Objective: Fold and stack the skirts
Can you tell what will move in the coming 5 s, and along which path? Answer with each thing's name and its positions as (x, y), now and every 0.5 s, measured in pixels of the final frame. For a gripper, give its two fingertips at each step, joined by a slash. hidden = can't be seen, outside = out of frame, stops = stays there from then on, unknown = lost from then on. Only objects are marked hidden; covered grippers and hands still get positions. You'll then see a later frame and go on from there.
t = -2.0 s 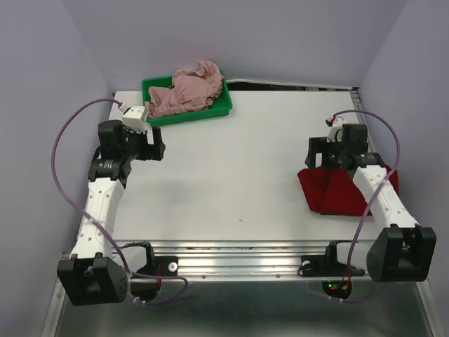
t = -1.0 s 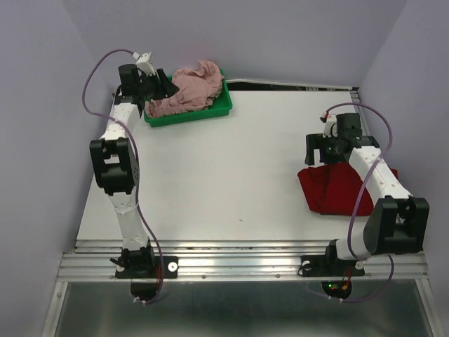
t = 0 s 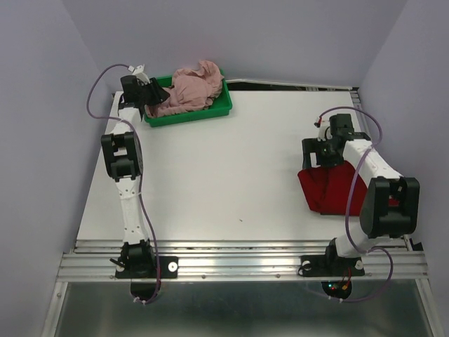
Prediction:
pink ruffled skirt: (188, 92) (188, 92) (188, 92) (170, 80) (177, 116) (220, 181) (229, 194) stops
robot's left gripper: (163, 96)/(170, 94) (171, 96)/(178, 94) (176, 93)/(176, 93) (158, 39)/(158, 39) (192, 60)/(192, 60) (247, 171)/(247, 171) (248, 159)/(259, 176) (205, 184)/(210, 200) (206, 184)/(211, 200) (202, 180)/(209, 195) (200, 180)/(206, 196)
robot's right gripper: (304, 168)/(325, 166) (304, 169)/(326, 167) (305, 168)/(326, 166) (304, 162)/(325, 160) (299, 154)/(319, 151) (298, 159)/(316, 156) (299, 162)/(312, 159) (269, 169)/(275, 159) (264, 175)/(266, 163) (260, 181)/(259, 167) (263, 184)/(260, 170)

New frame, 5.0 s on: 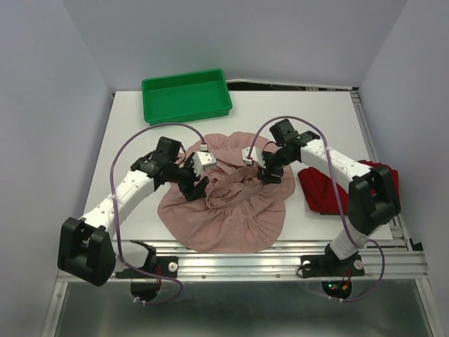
pink ruffled skirt: (229, 194) (229, 194) (229, 194) (228, 193) (227, 190) (228, 164) (229, 159) (233, 171) (232, 223) (229, 221) (229, 207)
robot's left gripper: (200, 180)/(206, 196) (199, 181)/(205, 196) (203, 184)/(208, 205) (208, 194)/(210, 215) (207, 193)/(207, 193) (182, 137)/(182, 137) (182, 135)/(182, 135) (182, 143)/(182, 143) (177, 191)/(177, 191) (193, 171)/(193, 171) (200, 162)/(200, 162)
robot's right gripper: (263, 184)/(260, 170) (264, 185)/(262, 173) (260, 177)/(260, 177) (260, 175)/(260, 175) (261, 171)/(261, 171) (261, 136)/(261, 136) (264, 131)/(264, 131) (279, 135)/(279, 135) (291, 178)/(291, 178) (268, 181)/(268, 181) (269, 167)/(269, 167)

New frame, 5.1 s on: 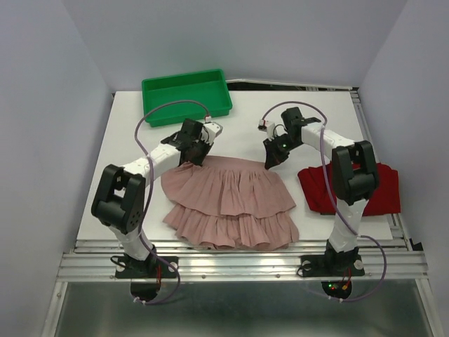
pink ruffled skirt: (229, 204) (229, 195) (227, 204) (224, 203) (220, 190) stops
robot's left gripper: (202, 159)/(202, 159) (192, 132)/(201, 136) (188, 165)/(196, 169) (203, 167)/(204, 168) (216, 141)/(222, 145) (195, 142)/(206, 154) (184, 148)/(194, 160) (193, 132)/(201, 146) (192, 147)/(196, 157) (186, 137)/(192, 150) (192, 142)/(196, 155)
robot's right gripper: (268, 167)/(268, 167) (271, 167)/(271, 167) (272, 194)/(272, 194) (270, 204)/(270, 204) (262, 193)/(265, 195) (271, 178)/(280, 173) (254, 145)/(267, 138) (248, 143)/(260, 135) (252, 151)/(254, 150) (254, 154)/(254, 154) (255, 154)/(255, 154)

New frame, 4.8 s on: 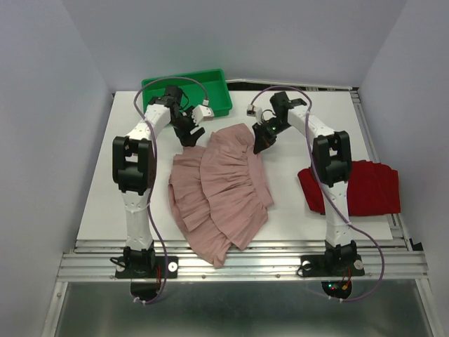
pink ruffled skirt: (220, 192) (219, 192) (212, 165) (209, 169) (210, 179) stops
robot's left gripper: (190, 132)/(196, 146) (191, 154)/(193, 158) (185, 117)/(185, 117) (176, 140)/(176, 140) (178, 185)/(178, 185) (174, 158)/(182, 172) (217, 154)/(224, 171) (240, 165)/(244, 182) (244, 174)/(245, 179) (242, 179)/(242, 179) (241, 176)/(241, 176)
robot's right gripper: (254, 153)/(254, 153) (254, 153)/(254, 153) (257, 135)/(257, 135) (260, 146)/(260, 146) (258, 177)/(258, 176) (260, 174)/(268, 161) (259, 188)/(269, 191) (254, 181)/(261, 186) (256, 185)/(257, 185) (252, 182)/(259, 188) (250, 189)/(251, 191)

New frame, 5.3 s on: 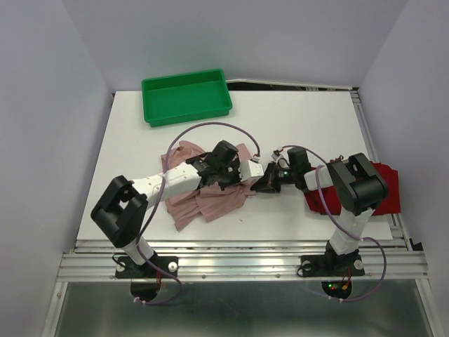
robot's left gripper: (236, 181)/(236, 181) (238, 187)/(238, 187) (238, 197)/(238, 197) (238, 195)/(238, 195) (237, 183)/(237, 183) (237, 185)/(237, 185) (239, 184)/(239, 184) (225, 172)/(231, 181) (183, 190)/(192, 205) (182, 193)/(183, 196) (172, 201)/(172, 201)
robot's right gripper: (250, 188)/(250, 188) (250, 187)/(250, 187) (253, 182)/(257, 186) (258, 179)/(263, 185) (253, 182)/(256, 186) (250, 178)/(256, 185) (248, 175)/(253, 182) (248, 177)/(248, 177) (248, 176)/(248, 176) (248, 176)/(248, 176) (251, 180)/(251, 180)

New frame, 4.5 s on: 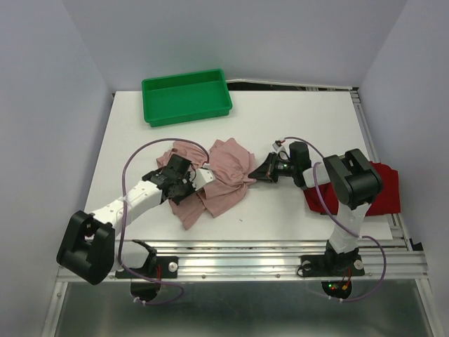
pink ruffled skirt: (207, 179) (210, 183) (213, 185) (216, 182) (222, 173) stops
robot's left gripper: (182, 193)/(183, 196) (172, 201)/(172, 201) (174, 186)/(180, 200) (182, 188)/(187, 195) (195, 149)/(201, 156) (201, 127)/(210, 139) (239, 136)/(245, 146) (253, 137)/(259, 147) (265, 151)/(270, 159) (266, 157)/(269, 160) (259, 149)/(259, 149)
robot's right gripper: (248, 176)/(248, 176) (251, 180)/(251, 180) (253, 182)/(253, 182) (255, 188)/(255, 188) (251, 198)/(258, 202) (258, 176)/(265, 176) (266, 180)/(275, 180) (264, 182)/(269, 182) stops

